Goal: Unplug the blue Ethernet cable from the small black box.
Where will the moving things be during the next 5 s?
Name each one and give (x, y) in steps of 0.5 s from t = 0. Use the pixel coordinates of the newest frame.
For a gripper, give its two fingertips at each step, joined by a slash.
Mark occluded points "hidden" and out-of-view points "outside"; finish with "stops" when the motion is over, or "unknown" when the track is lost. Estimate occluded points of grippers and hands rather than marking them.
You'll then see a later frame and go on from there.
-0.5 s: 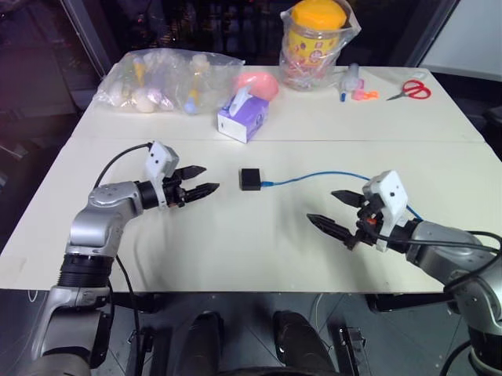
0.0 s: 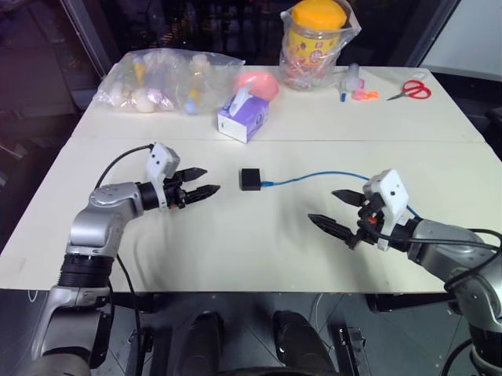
small black box: (250, 179) (247, 179) (244, 179) (245, 176) (251, 154) (241, 137) (242, 135) (246, 121) (264, 135) stops
blue Ethernet cable: (358, 176) (356, 177) (354, 177) (354, 176) (360, 170) (357, 165) (360, 161) (369, 147) (406, 122) stops
left gripper: (207, 171)/(220, 186) (202, 174)/(214, 191) (196, 177)/(208, 195) (193, 174)/(205, 192) (214, 155)/(222, 166) (240, 138)/(241, 143) (242, 129)/(243, 135) (249, 114)/(248, 120) (267, 125)/(264, 132) (267, 130)/(265, 137) (266, 129)/(264, 136)
right gripper: (331, 192)/(307, 215) (304, 186)/(287, 207) (276, 180)/(266, 200) (260, 178)/(257, 189) (267, 158)/(266, 163) (257, 142)/(257, 148) (265, 146)/(262, 152) (288, 147)/(275, 154) (285, 140)/(282, 139) stops

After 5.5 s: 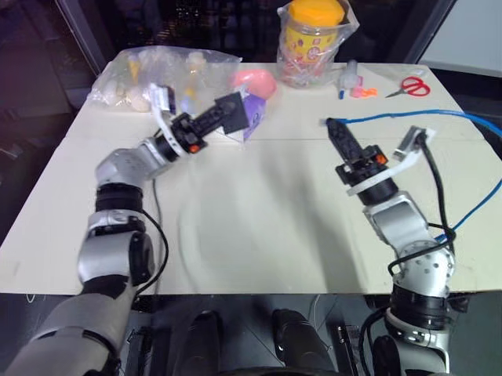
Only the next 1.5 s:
small black box: (232, 113) (282, 144) (283, 154) (272, 165)
blue Ethernet cable: (472, 118) (460, 130) (418, 161) (416, 159)
left gripper: (234, 105)/(235, 111) (282, 138)/(289, 142) (281, 148)/(289, 154) (263, 150)/(285, 168)
right gripper: (331, 121)/(328, 119) (340, 148)/(337, 151) (336, 175)/(322, 162) (351, 175)/(328, 164)

